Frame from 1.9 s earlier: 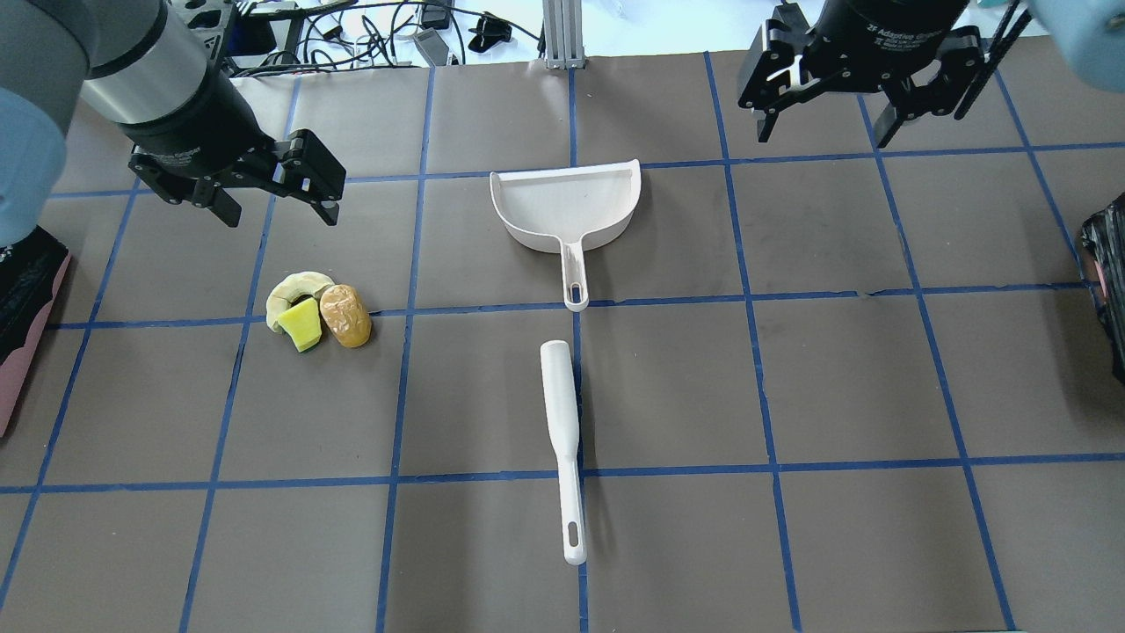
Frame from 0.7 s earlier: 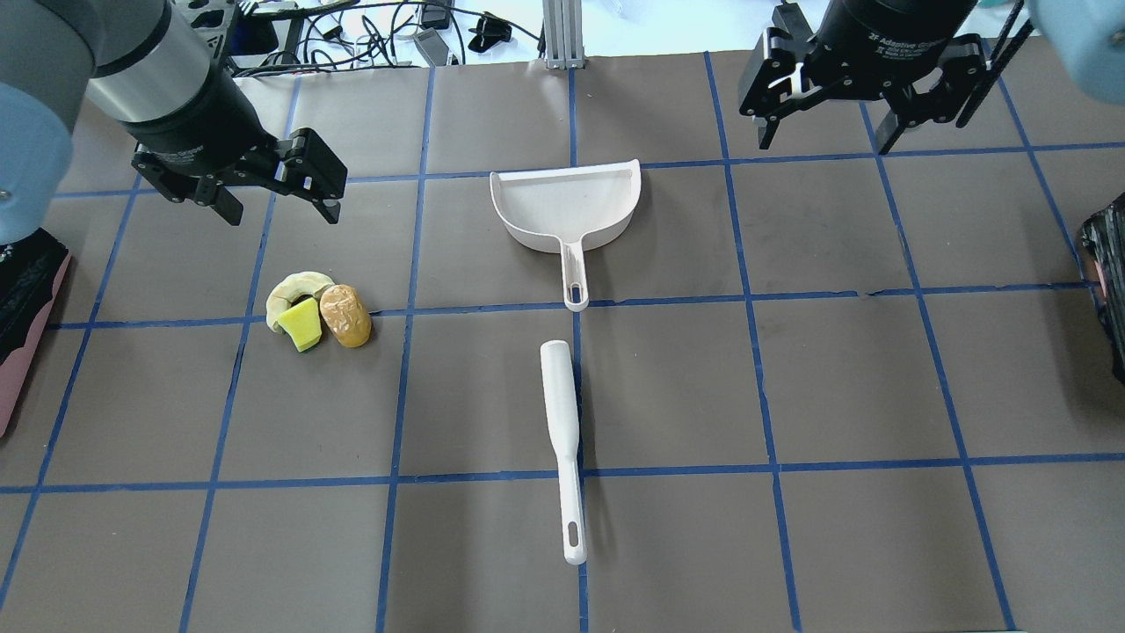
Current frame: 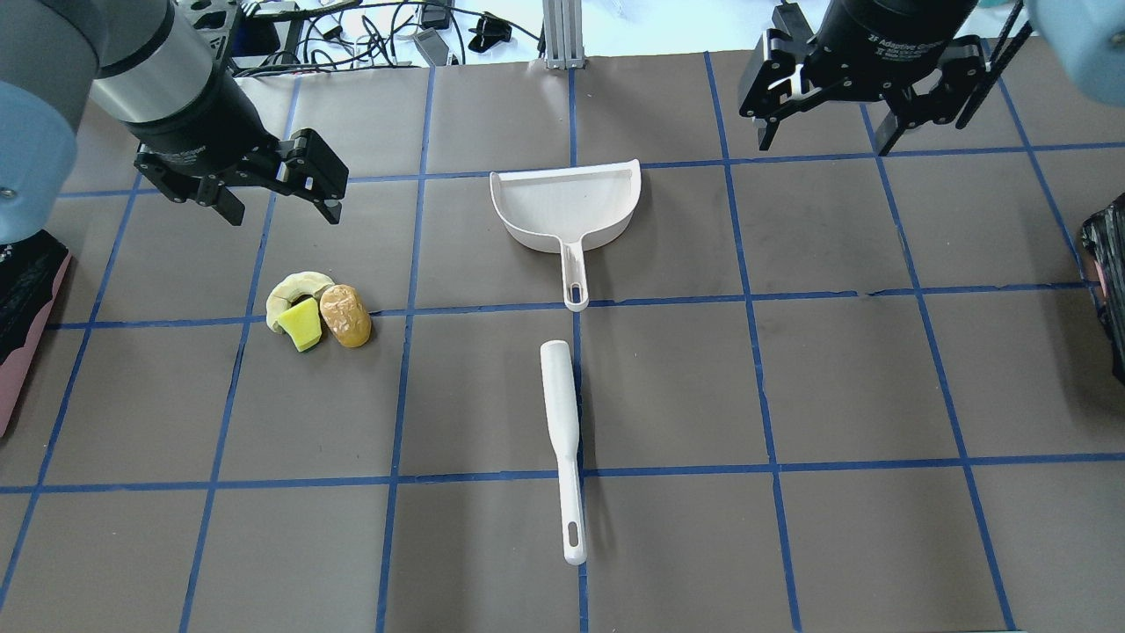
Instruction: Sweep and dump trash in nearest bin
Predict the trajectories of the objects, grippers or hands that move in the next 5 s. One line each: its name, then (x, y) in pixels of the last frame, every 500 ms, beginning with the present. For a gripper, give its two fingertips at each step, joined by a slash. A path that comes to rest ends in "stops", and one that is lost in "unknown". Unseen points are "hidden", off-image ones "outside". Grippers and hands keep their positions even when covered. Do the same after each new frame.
white dustpan: (566, 215) (566, 215) (566, 215) (566, 215) (566, 215) (566, 215) (566, 215) (566, 215) (565, 210) (554, 193) (516, 176)
white hand brush: (564, 448) (564, 448) (564, 448) (564, 448) (564, 448) (564, 448) (564, 448) (568, 449) (571, 454) (576, 461) (587, 463)
robot's left gripper: (245, 218)/(334, 217) (258, 210)/(344, 206) (301, 195)/(380, 190) (387, 171)/(458, 166) (477, 165)/(543, 157) (526, 215)/(586, 210) (544, 263)/(603, 258) (552, 281)/(605, 278) (564, 296)/(587, 296) (553, 282)/(575, 282) (465, 243)/(488, 248)
robot's right gripper: (766, 142)/(873, 148) (767, 143)/(874, 148) (694, 241)/(795, 245) (591, 390)/(681, 392) (527, 464)/(605, 464) (535, 499)/(603, 498) (543, 508)/(600, 508) (561, 510)/(582, 510) (559, 514)/(580, 515) (551, 523)/(571, 529) (547, 514)/(564, 527)

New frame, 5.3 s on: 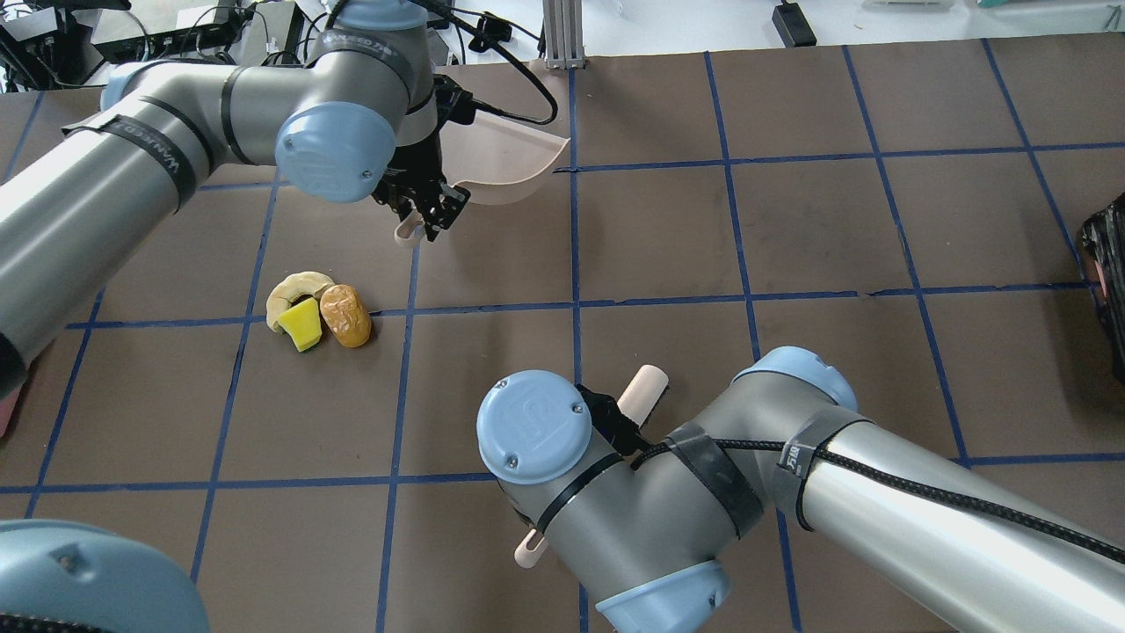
white dustpan: (487, 167) (428, 169) (371, 180) (261, 210) (171, 248) (144, 297) (154, 298) (163, 306) (171, 313) (178, 316) (182, 316)
white hand brush: (594, 462) (591, 459) (590, 459) (589, 457) (589, 457) (589, 457) (571, 450) (507, 431) (426, 408) (380, 394) (348, 381)
robot's left gripper: (408, 229)/(430, 237) (329, 218)/(346, 232) (250, 222)/(260, 238) (128, 235)/(130, 254) (35, 245)/(31, 267) (23, 272)/(13, 292) (34, 287)/(28, 307) (44, 302)/(39, 322) (51, 301)/(44, 321) (66, 298)/(58, 318) (70, 298)/(62, 319)
robot's right gripper: (548, 512)/(564, 526) (544, 508)/(560, 522) (544, 509)/(560, 523) (541, 506)/(557, 521) (542, 506)/(558, 521) (542, 506)/(558, 520) (533, 498)/(549, 513) (470, 480)/(486, 494) (377, 455)/(390, 469) (337, 443)/(350, 456) (303, 427)/(317, 438)

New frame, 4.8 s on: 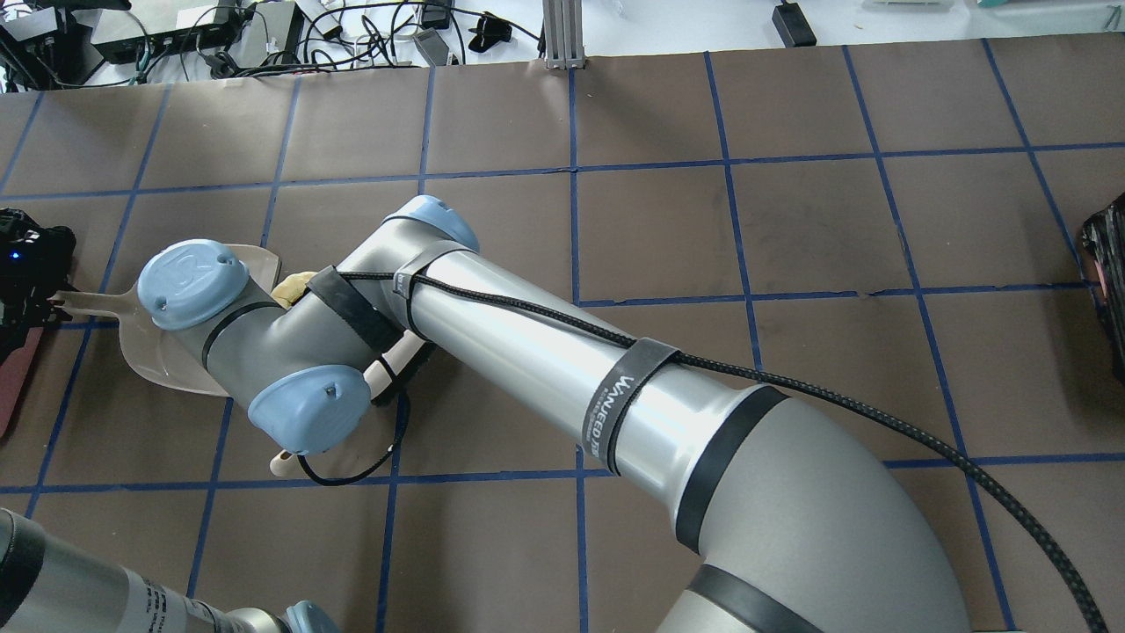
white dustpan: (181, 316) (183, 316) (183, 314) (184, 313) (185, 313) (185, 313) (186, 314) (186, 315) (183, 315) (161, 300) (114, 287)
white hand brush: (360, 385) (333, 371) (318, 356) (305, 347) (288, 342) (267, 330) (250, 343) (257, 360) (312, 357) (410, 337) (483, 348)
pale curved banana-like piece: (295, 294) hidden (264, 281) (259, 276) (248, 270) (234, 272) (223, 275) (220, 276) hidden (183, 251) (144, 244)
yellow sponge piece: hidden hidden hidden hidden hidden (181, 329) hidden hidden (169, 325) (146, 312) (93, 298)
brown bread roll: hidden hidden hidden hidden hidden hidden hidden hidden (202, 322) (183, 307) (131, 293)
robot's left gripper: (69, 298)/(61, 318) (69, 298)/(61, 318) (69, 298)/(61, 318) (71, 300)/(64, 320) (72, 301)/(65, 321) (73, 301)/(66, 321) (74, 302)/(67, 322) (78, 306)/(71, 326) (73, 304)/(67, 324) (46, 288)/(39, 308) outside
robot's right gripper: (315, 432)/(328, 444) (285, 422)/(302, 429) (285, 418)/(304, 421) (290, 419)/(309, 419) (285, 417)/(305, 414) (269, 405)/(288, 399) (242, 417)/(262, 411) (222, 433)/(242, 435) (264, 410)/(281, 419) (366, 378)/(379, 390) (454, 393)/(466, 405)

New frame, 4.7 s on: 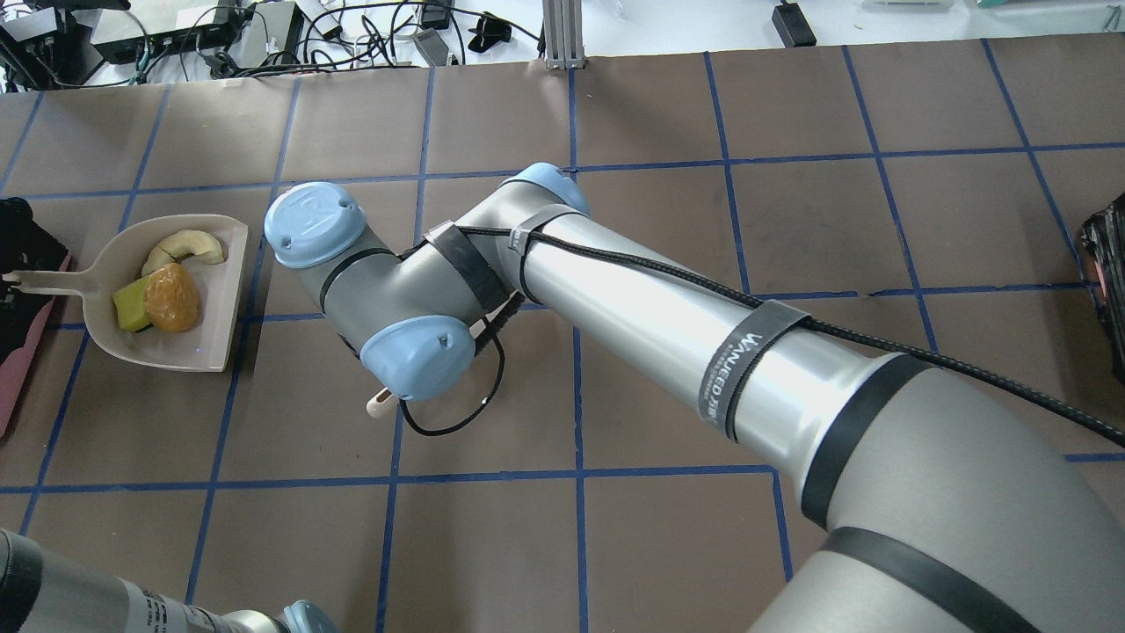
white dustpan: (149, 292) (90, 284) (32, 275) (0, 258) hidden hidden hidden hidden hidden hidden hidden
white hand brush: (452, 329) (504, 361) (555, 390) (575, 392) (581, 400) (578, 408) (576, 414) stops
pale curved banana-like piece: (183, 251) (117, 240) (52, 227) (0, 213) hidden hidden hidden hidden hidden hidden hidden
yellow sponge piece: (134, 304) (65, 294) (2, 285) hidden hidden hidden hidden hidden hidden hidden hidden
brown bread roll: (172, 299) (103, 290) (36, 280) (0, 267) hidden hidden hidden hidden hidden hidden hidden
robot's left gripper: (26, 278)/(19, 299) outside outside outside outside outside outside outside outside outside outside
robot's right gripper: (408, 378)/(420, 390) (475, 411)/(489, 423) (533, 448)/(552, 453) (571, 455)/(592, 454) (578, 464)/(599, 463) (560, 467)/(581, 470) (555, 469)/(576, 473) (554, 466)/(585, 473) (545, 455)/(597, 467) (557, 389)/(619, 400) (606, 248)/(695, 263)

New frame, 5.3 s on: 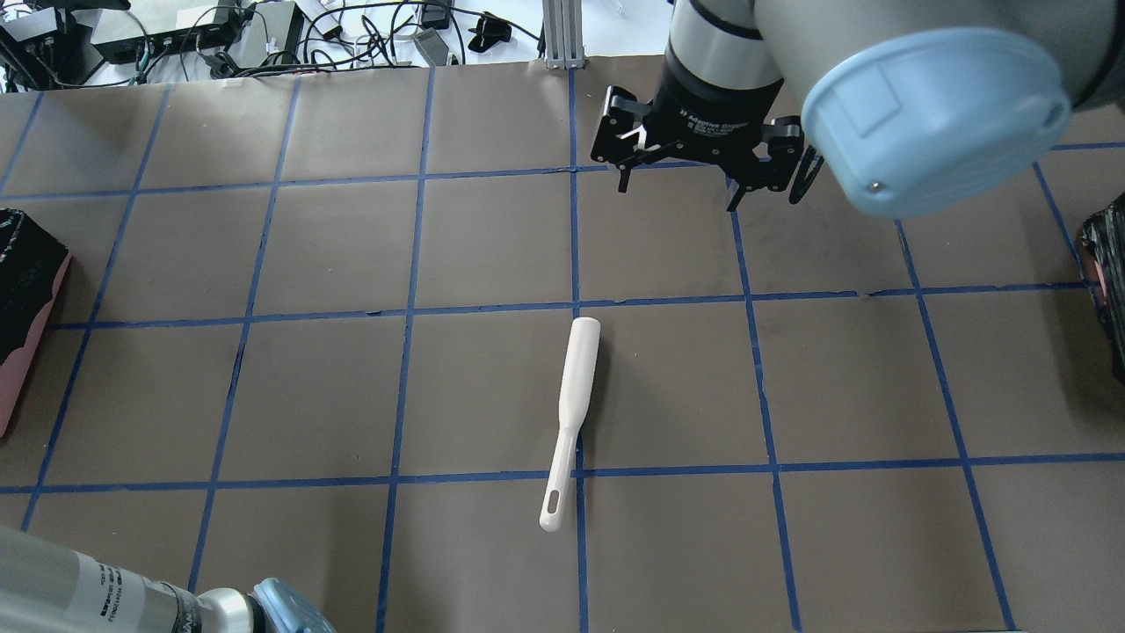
white dustpan: hidden (17, 68) (117, 35) (244, 45) (380, 80) (506, 125) (548, 183) (564, 194) (565, 199) (566, 203) (568, 208)
robot's left gripper: outside outside outside/(4, 110) (148, 124)/(169, 135) (306, 153)/(330, 160) (456, 210)/(480, 212) (514, 258)/(538, 261) (537, 269)/(560, 270) (538, 275)/(561, 275) (547, 280)/(570, 280) (548, 282)/(573, 283)
robot's right gripper: (628, 186)/(725, 205) (739, 115)/(841, 130) (840, 103)/(942, 98) (844, 105)/(945, 99) (842, 108)/(941, 101) (842, 115)/(941, 108) (844, 113)/(944, 106) (840, 124)/(938, 117) (834, 156)/(930, 151) (833, 201)/(929, 197) (835, 181)/(931, 177)

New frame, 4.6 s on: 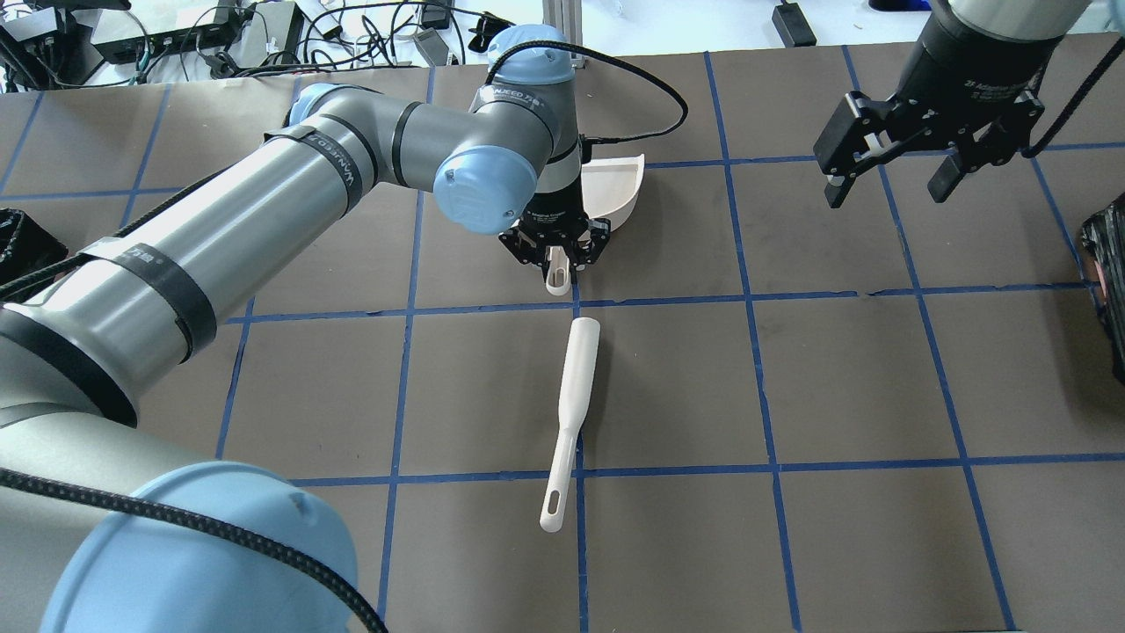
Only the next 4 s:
robot's left gripper: (548, 281)/(571, 281) (547, 283)/(574, 283) (528, 272)/(589, 273) (468, 232)/(535, 238) (357, 199)/(430, 207) (278, 192)/(358, 200) (247, 183)/(336, 191) stops
robot's right gripper: (834, 201)/(929, 197) (836, 175)/(932, 170) (845, 147)/(946, 141) (780, 137)/(881, 127) (768, 139)/(869, 127) stops

